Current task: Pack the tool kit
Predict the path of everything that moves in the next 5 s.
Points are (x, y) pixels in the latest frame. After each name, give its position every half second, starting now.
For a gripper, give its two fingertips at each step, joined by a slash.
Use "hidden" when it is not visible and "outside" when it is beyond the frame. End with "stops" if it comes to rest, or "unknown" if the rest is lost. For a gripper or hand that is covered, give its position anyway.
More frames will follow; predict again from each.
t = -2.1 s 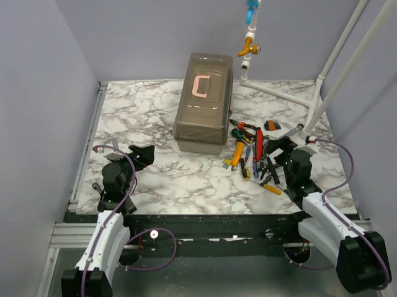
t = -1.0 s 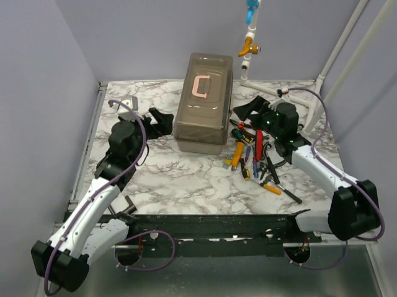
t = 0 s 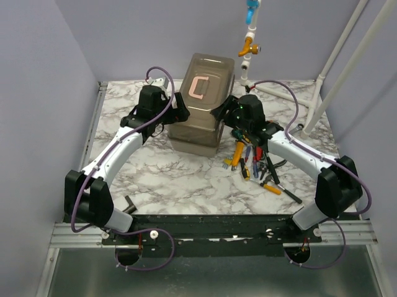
translucent brown toolbox with pink handle: (202, 105) (197, 109) (190, 114) (184, 118) (182, 118) (182, 118) (181, 118) (178, 117) (176, 115) stops
robot's left gripper: (170, 115)/(188, 113) (168, 113)/(179, 111) (163, 128)/(174, 126) (153, 130)/(169, 127) (148, 115)/(169, 111) (158, 106)/(179, 103) (158, 106)/(175, 102) (156, 104)/(167, 99) (156, 103)/(167, 98) stops
robot's right gripper: (212, 113)/(222, 117) (208, 118)/(217, 121) (205, 124)/(215, 127) (194, 131)/(205, 134) (210, 117)/(226, 123) (225, 121)/(232, 128) (219, 121)/(221, 126) (210, 120)/(210, 126) (206, 115)/(205, 121) stops

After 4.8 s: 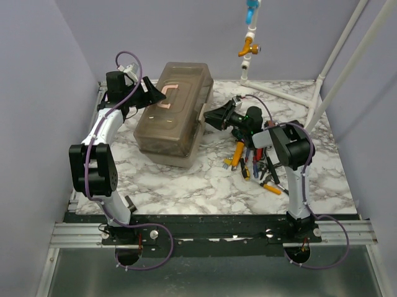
translucent brown toolbox with pink handle: (174, 114) (176, 114) (176, 113) (172, 112) (171, 111) (170, 110) (169, 110) (166, 108) (165, 107) (171, 111) (178, 117)
robot's left gripper: (155, 101)/(165, 97) (154, 100)/(165, 96) (158, 99)/(170, 97) (152, 98)/(162, 95) (152, 98)/(162, 95) (150, 97)/(160, 93) (151, 96)/(161, 94) (146, 96)/(157, 92) (144, 95)/(153, 92) (152, 94)/(163, 93) (162, 99)/(173, 100)
robot's right gripper: (204, 114)/(203, 120) (203, 113)/(204, 118) (203, 107)/(209, 117) (200, 112)/(204, 121) (199, 110)/(200, 116) (199, 109)/(201, 114) (196, 107)/(199, 114) (191, 102)/(197, 110) (190, 99)/(199, 106) (201, 108)/(213, 118) (212, 111)/(219, 122)

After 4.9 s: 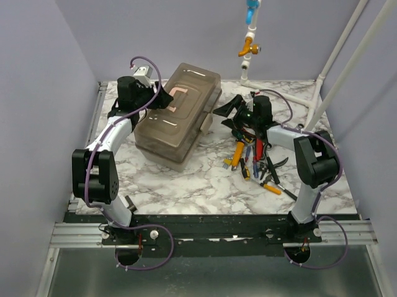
translucent brown toolbox with pink handle: (178, 116) (180, 121) (180, 124) (179, 125) (179, 126) (179, 126) (179, 126) (179, 126) (179, 126) (179, 126) (190, 128)
robot's left gripper: (161, 98)/(172, 99) (162, 104)/(175, 104) (160, 107)/(173, 107) (157, 112)/(174, 111) (154, 109)/(176, 108) (156, 109)/(178, 110) (149, 108)/(169, 110) (141, 107)/(163, 106) (133, 114)/(149, 106) (138, 115)/(150, 106) (154, 123)/(160, 116)
robot's right gripper: (213, 112)/(221, 122) (209, 121)/(214, 133) (207, 121)/(210, 130) (209, 122)/(214, 133) (218, 118)/(230, 126) (209, 113)/(226, 121) (208, 112)/(224, 119) (192, 96)/(205, 104) (165, 101)/(178, 109) (159, 97)/(176, 108) (166, 95)/(186, 103)

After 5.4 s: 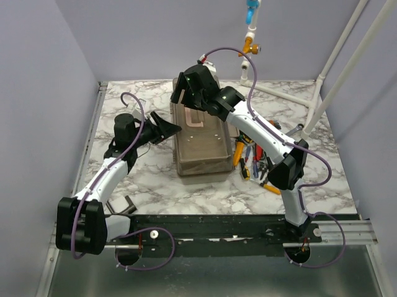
robot's left gripper: (174, 130)/(180, 126) (164, 129)/(170, 125) (162, 130)/(168, 126) (163, 117)/(169, 113) (176, 112)/(182, 104) (184, 106)/(193, 98) (191, 107)/(194, 105) (194, 105)/(194, 105) (194, 99)/(195, 99) (181, 98)/(182, 97) (173, 98)/(174, 98)
robot's right gripper: (172, 98)/(190, 102) (177, 111)/(195, 114) (175, 110)/(190, 114) (182, 106)/(190, 113) (184, 105)/(190, 112) (185, 107)/(190, 113) (187, 108)/(192, 115) (212, 95)/(219, 103) (232, 104)/(243, 112) (234, 112)/(247, 117) (227, 114)/(237, 116)

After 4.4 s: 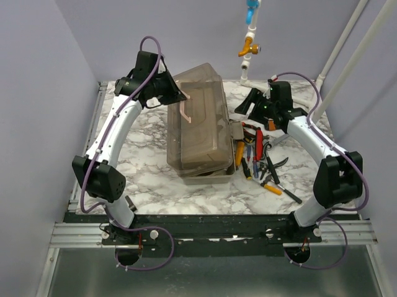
translucent brown toolbox with pink handle: (200, 126) (198, 126) (195, 125) (189, 124) (184, 124) (180, 126) (177, 128) (177, 128) (177, 128) (176, 128) (174, 128)
robot's left gripper: (184, 98)/(184, 97) (174, 98)/(175, 98) (169, 98)/(170, 98) (149, 99)/(150, 99) (134, 108)/(135, 107) (119, 129)/(129, 119) (113, 132)/(119, 122) (117, 134)/(122, 125) (102, 125)/(111, 112) (115, 131)/(123, 124) (118, 130)/(118, 130)
robot's right gripper: (235, 111)/(248, 117) (227, 113)/(238, 116) (228, 111)/(232, 112) (229, 111)/(229, 111) stops

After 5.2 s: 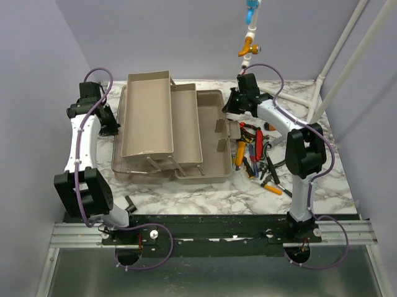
translucent brown toolbox with pink handle: (172, 129) (167, 127) (167, 118) (167, 114) stops
red utility knife: (259, 144) (259, 144) (259, 144) (259, 144) (259, 144) (259, 144) (259, 144) (259, 144) (258, 142) (253, 131) (227, 116)
robot's left gripper: (115, 133)/(115, 133) (113, 134)/(113, 134) (117, 117)/(118, 116) (93, 111)/(107, 99) (136, 127)/(157, 122) (193, 170)/(212, 181) (189, 179)/(209, 188) (178, 172)/(198, 176) (166, 167)/(186, 168) (162, 163)/(181, 164) (168, 167)/(185, 173)
robot's right gripper: (223, 111)/(224, 111) (219, 109)/(219, 109) (220, 97)/(225, 99) (227, 87)/(237, 90) (247, 118)/(263, 122) (256, 138)/(269, 141) (252, 136)/(263, 138) (255, 133)/(268, 136) (257, 137)/(260, 138) (256, 126)/(262, 127) (232, 109)/(236, 111)

